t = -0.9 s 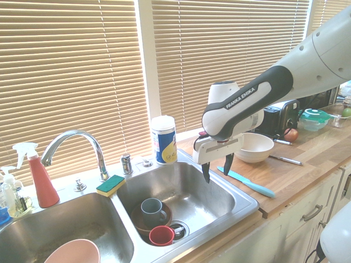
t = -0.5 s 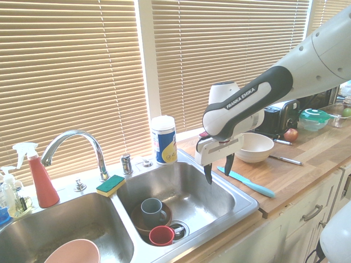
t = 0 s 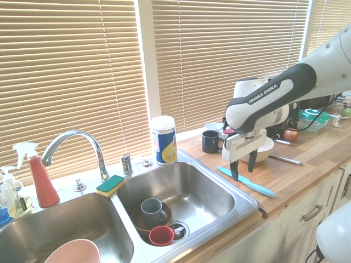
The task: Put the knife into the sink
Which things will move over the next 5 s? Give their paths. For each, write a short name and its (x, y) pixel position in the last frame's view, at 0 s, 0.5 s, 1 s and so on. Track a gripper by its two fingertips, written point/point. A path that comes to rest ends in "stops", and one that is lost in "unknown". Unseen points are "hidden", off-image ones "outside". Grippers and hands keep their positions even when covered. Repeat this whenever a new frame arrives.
light blue knife: (247, 182) (247, 182) (247, 182) (247, 182) (247, 182) (247, 182) (247, 182) (248, 180) (249, 179) (249, 173) (245, 156)
robot gripper: (236, 181)/(250, 172) (245, 184)/(259, 175) (255, 187)/(268, 179) (253, 189)/(266, 180) (249, 189)/(263, 180) (247, 188)/(259, 180) (247, 187)/(258, 180) (250, 185)/(256, 180) (252, 184)/(256, 180) (250, 178)/(254, 174) (245, 159)/(250, 156)

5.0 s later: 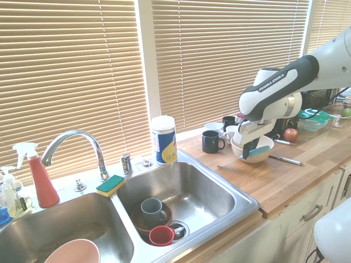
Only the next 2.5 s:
light blue knife: (245, 156) (236, 142) (205, 152) (194, 179) (190, 201) (196, 216)
robot gripper: (245, 159)/(250, 156) (236, 145)/(240, 142) (205, 157)/(210, 153) (193, 184)/(198, 180) (188, 205)/(193, 201) (193, 218)/(198, 214)

